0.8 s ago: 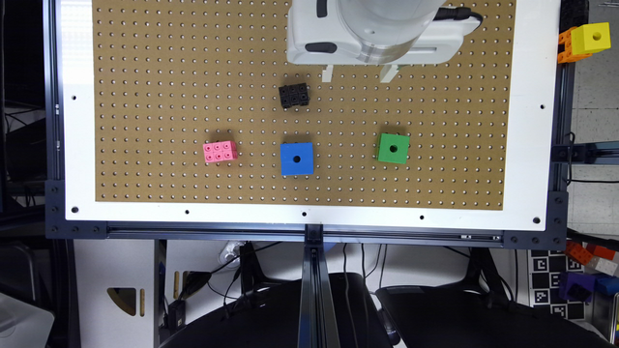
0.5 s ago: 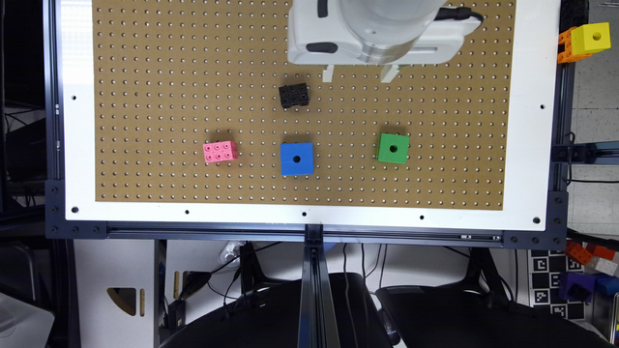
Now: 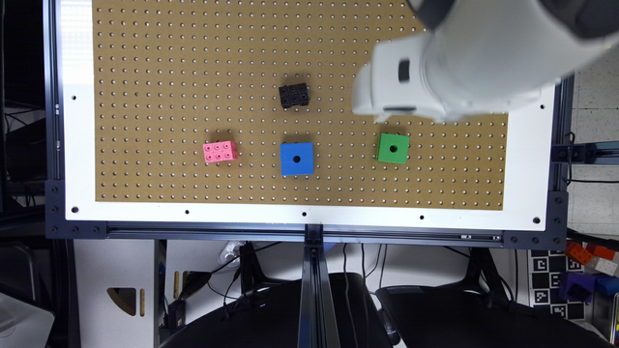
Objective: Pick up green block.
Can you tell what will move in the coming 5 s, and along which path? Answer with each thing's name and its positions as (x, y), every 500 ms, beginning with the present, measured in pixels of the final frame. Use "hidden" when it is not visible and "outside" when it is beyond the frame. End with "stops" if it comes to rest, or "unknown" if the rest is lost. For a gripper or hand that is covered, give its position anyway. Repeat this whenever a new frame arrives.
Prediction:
gripper: (410, 116) (413, 134) (408, 135) (401, 139) (398, 143) (408, 148) (405, 149) (400, 151) (392, 151) stops

